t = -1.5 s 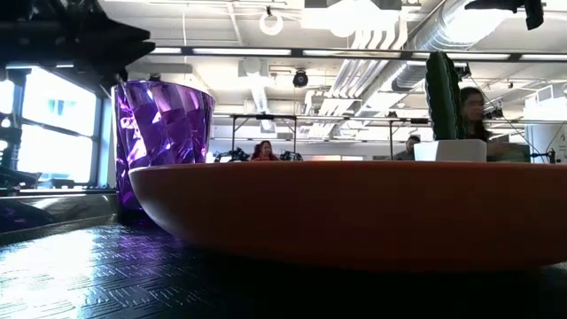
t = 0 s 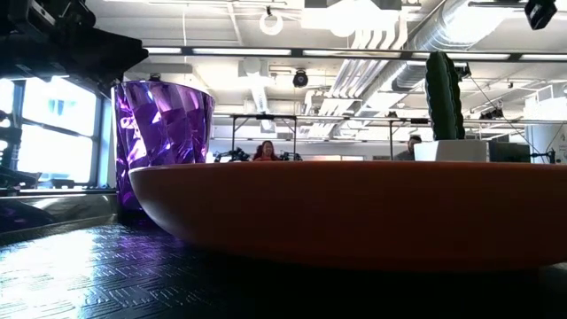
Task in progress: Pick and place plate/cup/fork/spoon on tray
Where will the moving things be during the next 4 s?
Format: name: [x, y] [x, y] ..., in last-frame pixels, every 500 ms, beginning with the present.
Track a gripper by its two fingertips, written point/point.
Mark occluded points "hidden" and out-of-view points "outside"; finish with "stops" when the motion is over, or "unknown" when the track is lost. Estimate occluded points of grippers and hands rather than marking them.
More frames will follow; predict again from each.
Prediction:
robot's right gripper: outside outside [499, 15]/[485, 28] [493, 47]/[480, 59] [487, 53]/[475, 64] stops

